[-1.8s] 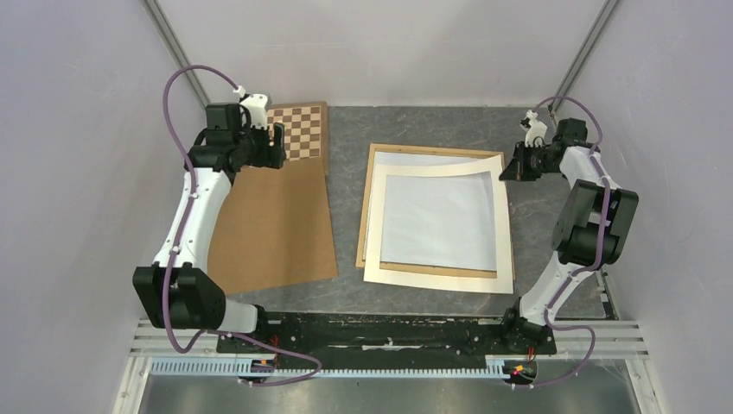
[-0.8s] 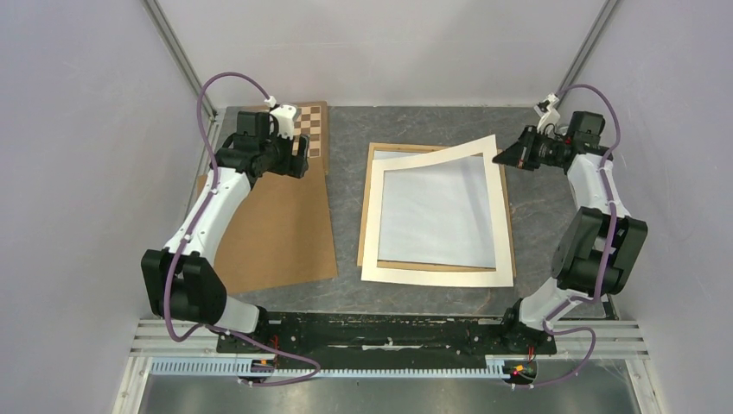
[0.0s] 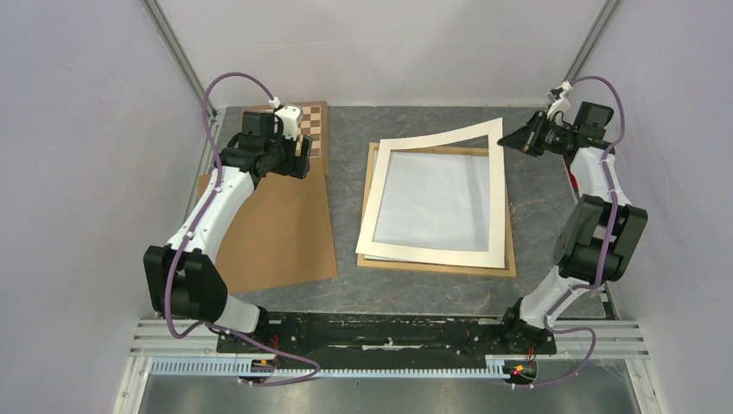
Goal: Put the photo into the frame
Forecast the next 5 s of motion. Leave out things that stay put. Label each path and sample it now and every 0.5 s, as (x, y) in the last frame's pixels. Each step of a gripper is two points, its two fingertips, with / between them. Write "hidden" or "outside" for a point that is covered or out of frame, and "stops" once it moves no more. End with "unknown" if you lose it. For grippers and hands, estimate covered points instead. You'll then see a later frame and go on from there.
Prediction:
robot's left gripper: (282, 160)/(308, 168) (285, 162)/(311, 169) (286, 163)/(311, 170) (285, 163)/(311, 170) (289, 164)/(314, 172) (291, 164)/(317, 173) (294, 165)/(320, 174) (296, 166)/(322, 175) (317, 175)/(340, 186) (343, 190)/(363, 204) (349, 192)/(369, 207)
robot's right gripper: (500, 141)/(501, 141) (502, 148)/(502, 148) (496, 152)/(496, 153) (493, 152)/(493, 152) (492, 167)/(494, 167) (493, 164)/(497, 164) (495, 157)/(501, 156) (497, 157)/(503, 155) (482, 184)/(494, 177) (473, 224)/(482, 214) (485, 222)/(493, 213)

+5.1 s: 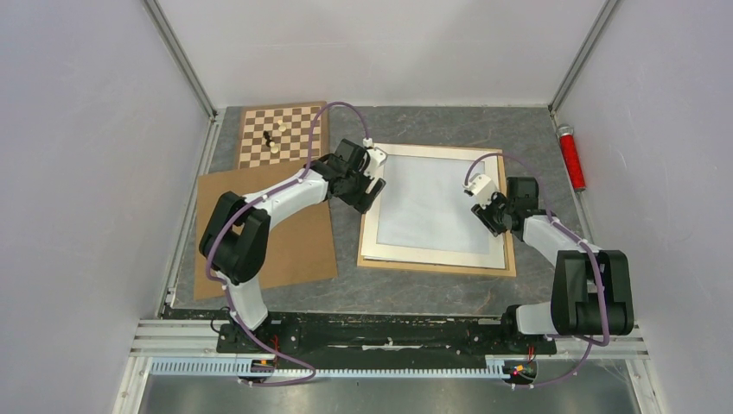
robot's left gripper: (349, 193)/(370, 207) (350, 193)/(370, 208) (351, 196)/(371, 211) (355, 207)/(373, 224) (360, 211)/(378, 229) (363, 212)/(381, 231) (366, 208)/(384, 227) (354, 211)/(371, 231) (350, 229)/(365, 251) (356, 234)/(370, 256) (359, 202)/(377, 224)
robot's right gripper: (487, 222)/(495, 214) (492, 225)/(500, 217) (497, 227)/(505, 219) (498, 225)/(506, 218) (496, 224)/(504, 217) (493, 224)/(501, 216) (489, 224)/(499, 215) (477, 230)/(490, 216) (476, 232)/(488, 217) (477, 234)/(489, 220) (489, 210)/(508, 199)

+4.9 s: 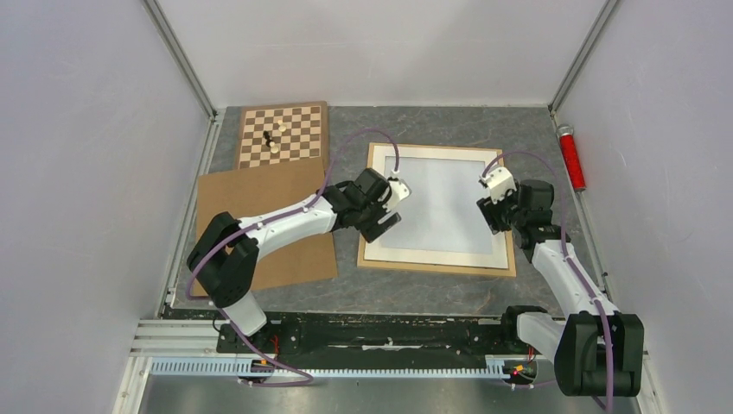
robot's left gripper: (359, 209)/(375, 231) (353, 159)/(377, 174) (357, 147)/(380, 159) (357, 140)/(380, 152) (357, 143)/(379, 156) (359, 145)/(380, 159) (360, 146)/(380, 160) (358, 144)/(379, 159) (354, 151)/(375, 167) (347, 195)/(367, 213) (356, 206)/(375, 225)
robot's right gripper: (488, 214)/(506, 203) (495, 188)/(517, 182) (494, 165)/(515, 161) (496, 155)/(515, 150) (492, 157)/(510, 152) (492, 159)/(509, 154) (492, 163)/(510, 157) (488, 163)/(512, 156) (487, 169)/(512, 159) (489, 220)/(512, 205) (489, 229)/(512, 214)

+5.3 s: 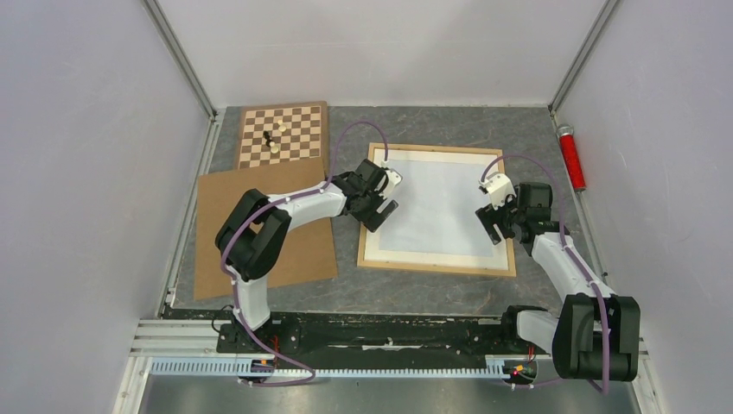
brown backing board: (263, 226) (263, 226) (263, 226) (263, 226) (263, 226) (262, 227) (262, 228) (277, 216) (317, 195) (389, 200) (430, 207)
robot's left gripper: (356, 206)/(376, 225) (354, 195)/(376, 214) (288, 177)/(316, 189) (216, 202)/(249, 202) (196, 215)/(228, 210) (191, 218)/(223, 213) (192, 217)/(224, 212) (194, 214)/(226, 209) (197, 207)/(228, 203) (205, 197)/(235, 194) (240, 184)/(269, 187)
robot's right gripper: (489, 228)/(512, 213) (491, 224)/(514, 209) (439, 211)/(456, 191) (340, 188)/(352, 170) (320, 204)/(332, 195) (315, 203)/(324, 199) (321, 200)/(322, 200) (338, 193)/(339, 193) (373, 162)/(374, 162) (459, 179)/(459, 179) (498, 196)/(499, 196)

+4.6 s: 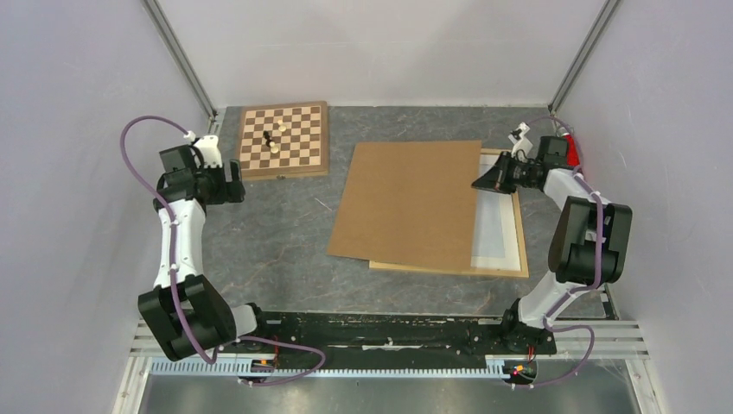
wooden picture frame: (447, 209) (447, 209) (447, 209) (447, 209) (447, 209) (446, 209) (446, 209) (446, 209) (446, 209) (439, 211) (425, 220)
brown backing board: (409, 204) (437, 208) (447, 203) (450, 205) (449, 206) (447, 208) (446, 209) (446, 209) (446, 209) (439, 211) (425, 220)
robot's left gripper: (213, 192)/(243, 191) (252, 184)/(280, 188) (277, 179)/(304, 185) (284, 178)/(311, 186) (294, 178)/(320, 187) (303, 176)/(329, 187) (314, 174)/(338, 185) (334, 172)/(358, 182) (361, 185)/(385, 191) (363, 196)/(381, 201) (353, 205)/(366, 211)
robot's right gripper: (474, 184)/(475, 184) (504, 195)/(505, 195) (515, 181)/(515, 181) (517, 184)/(517, 185) (516, 188)/(517, 188) (511, 185)/(512, 185) (512, 188)/(514, 187) (509, 190)/(521, 186) (507, 199)/(521, 196) (506, 210)/(512, 208) (495, 234)/(497, 232)

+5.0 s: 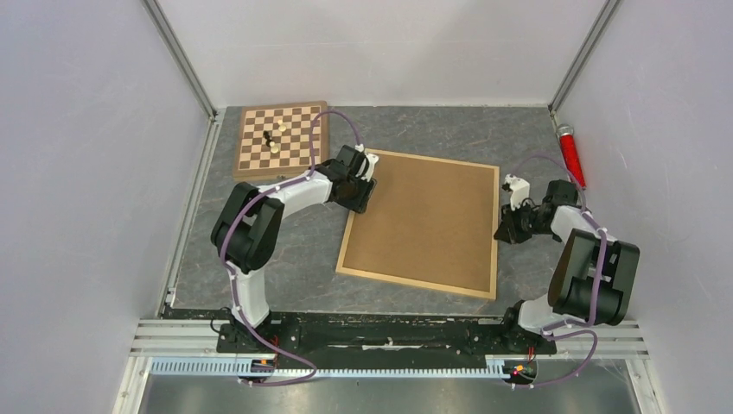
wooden picture frame: (424, 221) (421, 222) (420, 222) (420, 222) (420, 222) (420, 222) (413, 225) (402, 230) stops
brown backing board: (424, 221) (421, 222) (420, 222) (420, 222) (420, 222) (420, 222) (413, 225) (402, 230) stops
robot's left gripper: (352, 205)/(365, 211) (342, 198)/(353, 208) (346, 193)/(362, 212) (400, 249)/(402, 275) (416, 276)/(414, 298) (427, 282)/(424, 298) (415, 288)/(414, 291) (392, 297)/(392, 300) (390, 276)/(390, 299) (377, 170)/(393, 185) (367, 165)/(384, 176)
robot's right gripper: (494, 235)/(496, 234) (472, 257)/(475, 251) (483, 216)/(493, 206) (509, 203)/(521, 198) (515, 214)/(526, 210) (521, 219)/(530, 217) (517, 220)/(526, 217) (495, 205)/(506, 199) (472, 177)/(483, 170) (463, 185)/(472, 178) (462, 186)/(470, 178)

